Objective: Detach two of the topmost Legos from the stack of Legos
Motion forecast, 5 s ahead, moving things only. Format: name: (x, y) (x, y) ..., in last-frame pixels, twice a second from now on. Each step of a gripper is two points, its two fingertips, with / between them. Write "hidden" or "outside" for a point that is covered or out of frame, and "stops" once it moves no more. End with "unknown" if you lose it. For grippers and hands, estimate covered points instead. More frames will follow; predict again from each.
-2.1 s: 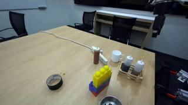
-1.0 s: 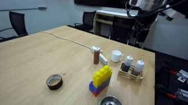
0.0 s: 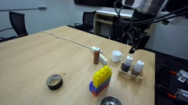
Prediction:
yellow three-stud Lego brick: (102, 75) (102, 75) (102, 75) (102, 75) (102, 75) (102, 75) (99, 72) (98, 71) (96, 70) (102, 68) (110, 66)
yellow one-stud Lego brick: (109, 73) (109, 73) (109, 73) (109, 73) (109, 73) (109, 73) (107, 72) (105, 71) (104, 70) stops
multicolored Lego stack: (100, 83) (100, 83) (100, 83) (100, 83) (100, 83) (100, 83) (98, 81) (96, 79) stops
gripper: (123, 42)/(130, 52) (105, 53)/(116, 65) (105, 54)/(115, 66) (103, 56)/(114, 68) (98, 61)/(108, 73) (96, 64)/(105, 75) (96, 67)/(101, 73) (96, 68)/(100, 72) (94, 66)/(98, 71) (93, 63)/(96, 67) (97, 56)/(101, 61)

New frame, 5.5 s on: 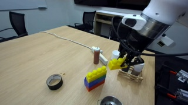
yellow three-stud Lego brick: (118, 64) (121, 74) (124, 84) (123, 87) (122, 89) (120, 91) stops
gripper: (118, 60)/(121, 66) (124, 72)/(126, 77) (127, 83)/(127, 88) (122, 89)/(123, 94) (118, 84)/(119, 97) (116, 71)/(120, 86) (113, 53)/(118, 66) (108, 54)/(114, 66) (102, 58)/(109, 70) (102, 62)/(108, 74) (101, 64)/(105, 73)

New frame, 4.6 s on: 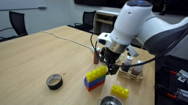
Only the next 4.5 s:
yellow one-stud Lego brick: (104, 70) (103, 69) (102, 69) (101, 69) (101, 67) (102, 63) (109, 64) (115, 73) (115, 78) (114, 82)
gripper: (101, 62)/(107, 74) (101, 65)/(104, 73) (101, 68)/(103, 72) (100, 67)/(102, 72) (99, 66)/(101, 71) (100, 60)/(102, 65) (110, 64)/(111, 68) (116, 72)/(116, 77) (116, 78)/(115, 82) (115, 77)/(114, 85)

